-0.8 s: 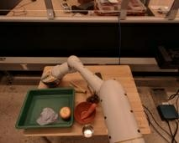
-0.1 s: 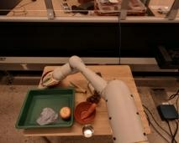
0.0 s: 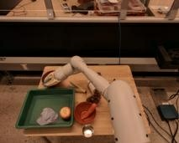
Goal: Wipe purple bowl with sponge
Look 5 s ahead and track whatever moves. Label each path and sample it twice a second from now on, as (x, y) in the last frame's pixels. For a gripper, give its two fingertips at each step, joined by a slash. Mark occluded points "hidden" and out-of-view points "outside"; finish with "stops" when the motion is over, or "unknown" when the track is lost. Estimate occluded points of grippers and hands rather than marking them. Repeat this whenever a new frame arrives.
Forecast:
purple bowl: (51, 79) (51, 79) (51, 79) (51, 79) (49, 79) (54, 79) (56, 79) (56, 78) (53, 78) (54, 78) (54, 79)
blue-grey sponge: (48, 81) (49, 80) (49, 78) (45, 77) (44, 81) (53, 79) (55, 76) (51, 76) (49, 79) (53, 80) (53, 77)
robot's right gripper: (45, 82)/(45, 81) (50, 80)/(50, 79) (50, 76)/(49, 76) (43, 77)/(42, 77) (43, 80)/(42, 79) (53, 79)/(53, 78) (55, 74)/(55, 73) (49, 75)/(49, 74) (46, 79)/(46, 78) (53, 80)/(53, 79) (53, 75)/(53, 74)

